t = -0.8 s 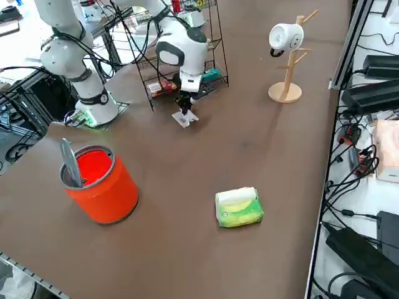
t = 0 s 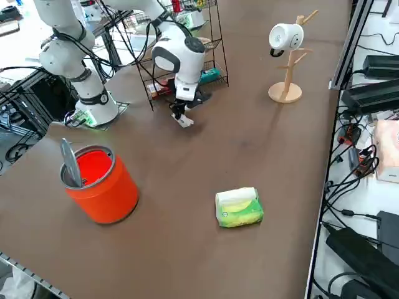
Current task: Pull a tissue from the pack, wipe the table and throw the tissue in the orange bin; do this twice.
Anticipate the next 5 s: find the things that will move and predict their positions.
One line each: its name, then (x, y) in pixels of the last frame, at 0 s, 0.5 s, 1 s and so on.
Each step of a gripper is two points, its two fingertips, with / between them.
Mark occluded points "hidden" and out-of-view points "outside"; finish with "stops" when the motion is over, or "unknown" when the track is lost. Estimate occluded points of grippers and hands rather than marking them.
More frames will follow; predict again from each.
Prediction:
white tissue: (183, 120) (181, 120) (184, 120) (187, 117) (187, 117) (183, 119) (176, 113) (162, 110) (142, 110) (121, 110) (101, 128)
gripper: (179, 118)/(179, 118) (176, 121)/(176, 120) (183, 120)/(183, 120) (194, 114)/(194, 114) (190, 111)/(191, 111) (181, 114)/(181, 114) (173, 107)/(173, 107) (163, 98)/(163, 98) (140, 97)/(140, 97) (116, 104)/(116, 104) (93, 120)/(93, 120)

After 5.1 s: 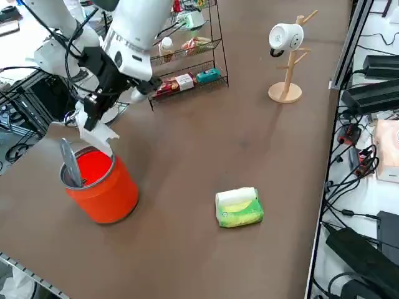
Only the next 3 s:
white tissue: (96, 132) (98, 145) (100, 157) hidden hidden hidden hidden
gripper: (90, 127)/(91, 127) (92, 147)/(92, 146) (92, 159)/(96, 155) (88, 162)/(104, 146) (98, 146)/(115, 130) (140, 106)/(155, 89) (174, 67)/(184, 50)

